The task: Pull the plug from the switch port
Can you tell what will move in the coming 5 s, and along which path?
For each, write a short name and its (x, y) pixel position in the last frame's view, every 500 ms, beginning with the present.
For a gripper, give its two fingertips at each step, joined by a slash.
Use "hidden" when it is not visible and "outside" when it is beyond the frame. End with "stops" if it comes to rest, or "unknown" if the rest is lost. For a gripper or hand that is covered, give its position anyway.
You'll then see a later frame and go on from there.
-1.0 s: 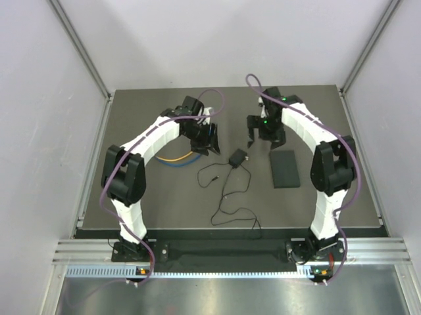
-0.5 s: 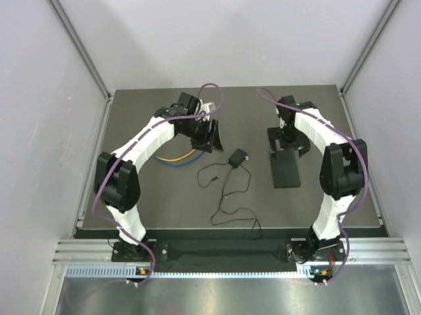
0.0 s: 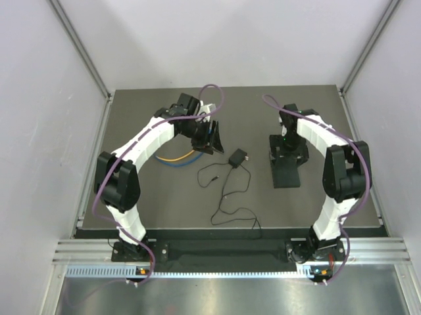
flat black network switch: (285, 169) (285, 169) (292, 169) (298, 170) (303, 168) (302, 167) (295, 164) (293, 163) (290, 162) (284, 161) (282, 160)
robot's right gripper: (275, 166)/(296, 166) (268, 176)/(273, 176) (269, 188)/(269, 188) (299, 179)/(299, 179) (319, 164)/(319, 164) (328, 187)/(328, 187) (316, 153)/(316, 153) (316, 149)/(317, 149) (318, 169)/(318, 169) (304, 153)/(304, 153) (296, 137)/(298, 137)

